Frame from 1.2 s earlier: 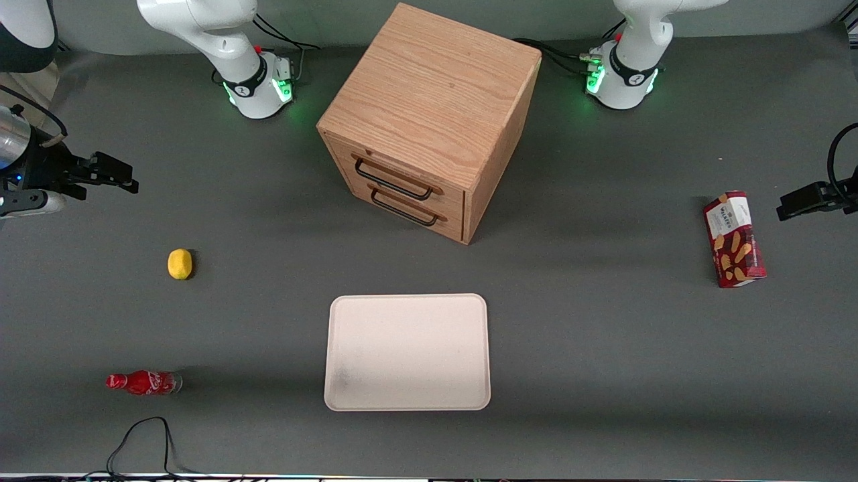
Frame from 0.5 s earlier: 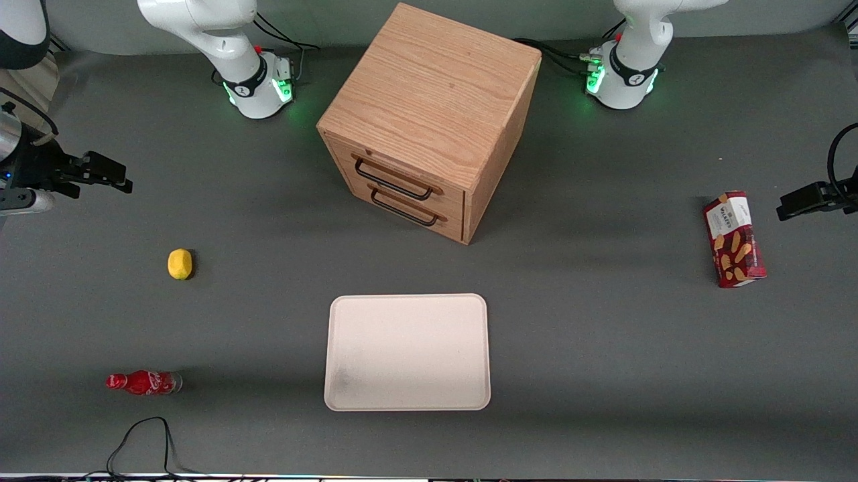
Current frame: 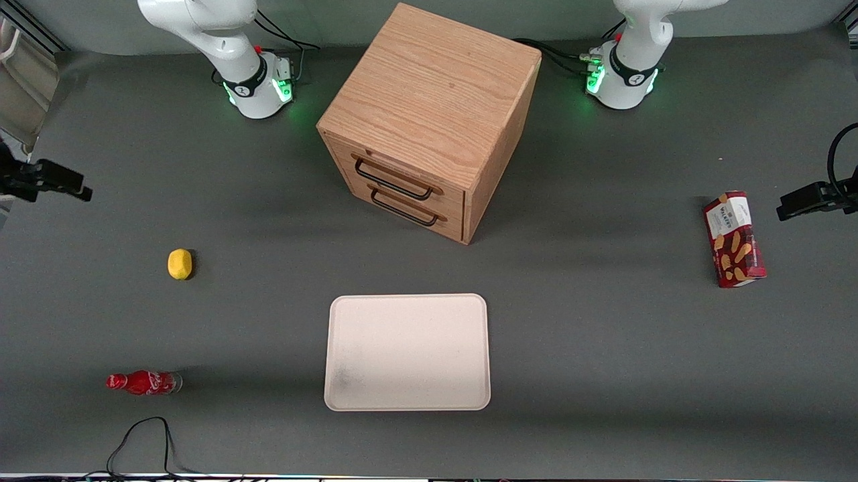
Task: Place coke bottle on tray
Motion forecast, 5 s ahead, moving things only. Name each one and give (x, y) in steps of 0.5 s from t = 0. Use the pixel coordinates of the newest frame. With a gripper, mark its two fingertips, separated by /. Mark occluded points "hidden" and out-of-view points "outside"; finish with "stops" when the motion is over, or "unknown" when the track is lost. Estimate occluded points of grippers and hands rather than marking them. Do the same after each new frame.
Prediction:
red coke bottle: (146, 383) (146, 383) (146, 383) (146, 383) (146, 383) (146, 383) (142, 379) (117, 349) (85, 287) (130, 274) (245, 324)
gripper: (39, 199)/(89, 198) outside/(51, 267) (50, 333)/(99, 327) (82, 369)/(128, 362) (99, 382)/(142, 374) (105, 381)/(134, 375) (116, 381)/(130, 378) (87, 357)/(102, 355) (30, 269)/(48, 266) (87, 254)/(103, 253) (239, 315)/(254, 317)

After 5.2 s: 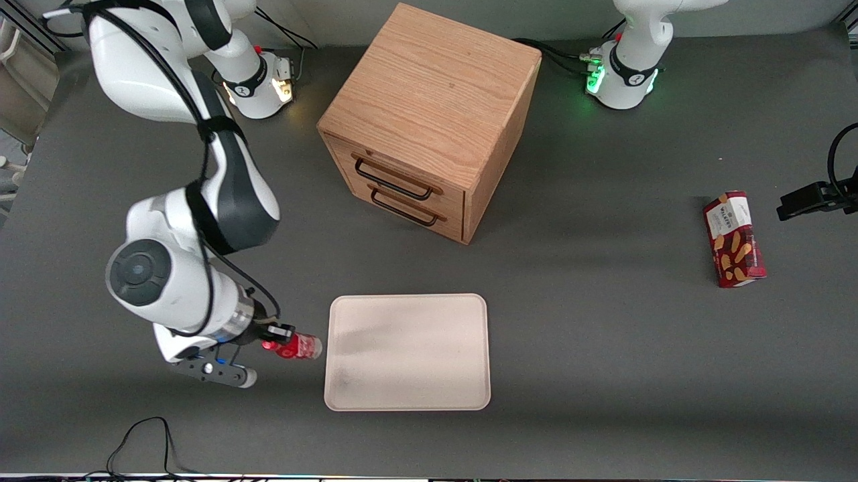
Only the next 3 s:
red coke bottle: (295, 347) (308, 363) (322, 379) (333, 390) stops
gripper: (272, 337)/(286, 340) (298, 367)/(312, 370) (309, 374)/(322, 376) (313, 374)/(328, 377) (298, 373)/(339, 380) (279, 357)/(322, 362) (182, 290)/(227, 292)

